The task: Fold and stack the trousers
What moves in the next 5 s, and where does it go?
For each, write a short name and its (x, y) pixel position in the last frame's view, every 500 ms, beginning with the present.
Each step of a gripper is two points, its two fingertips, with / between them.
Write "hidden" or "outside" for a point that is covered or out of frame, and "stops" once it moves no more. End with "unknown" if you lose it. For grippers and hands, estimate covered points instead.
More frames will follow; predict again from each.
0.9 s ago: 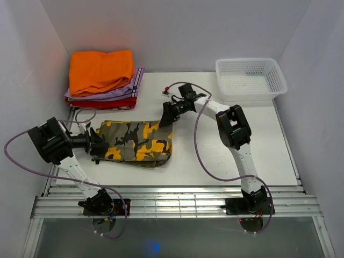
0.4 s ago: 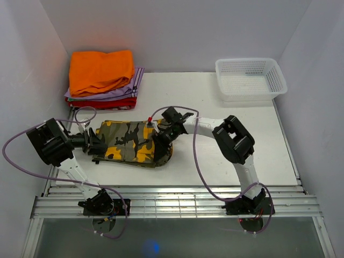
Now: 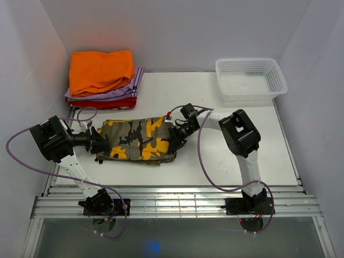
camouflage trousers: (137, 140) (144, 138) (146, 137) (146, 137) (148, 135) (150, 136) (152, 140) (154, 142) (153, 143) (156, 142) (152, 125)
robot's left gripper: (108, 149)/(110, 144) (114, 132)/(119, 129) (68, 111)/(80, 105) (77, 123)/(86, 116) (91, 144)/(98, 133) (103, 153)/(107, 139) (115, 146)/(117, 133) (123, 141)/(125, 137) (120, 140)/(124, 137) (121, 137)/(127, 135) (123, 117)/(129, 118)
robot's right gripper: (168, 153)/(169, 153) (184, 138)/(191, 127) (133, 146)/(135, 131) (132, 153)/(132, 143) (132, 145)/(132, 144) (136, 144)/(136, 143) (135, 150)/(136, 149) (134, 149)/(134, 148) (178, 134)/(185, 131) (185, 154)/(193, 158) (177, 136)/(177, 136)

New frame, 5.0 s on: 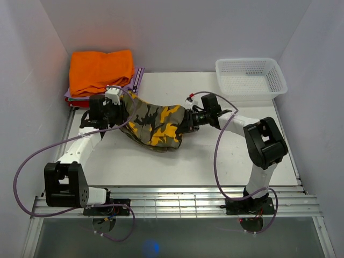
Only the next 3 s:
camouflage trousers: (152, 124) (134, 72) (120, 72) (109, 71) (102, 71) stops
robot's left gripper: (122, 113)/(129, 114) (98, 65)/(107, 67) (81, 62)/(90, 62) (59, 48)/(68, 47) (69, 68)/(76, 68) (41, 67)/(60, 68) (71, 91)/(90, 95)
robot's right gripper: (176, 133)/(177, 133) (163, 77)/(164, 76) (147, 76)/(148, 75) (132, 74)/(144, 63) (179, 60)/(193, 53) (185, 68)/(198, 60) (216, 100)/(230, 91)

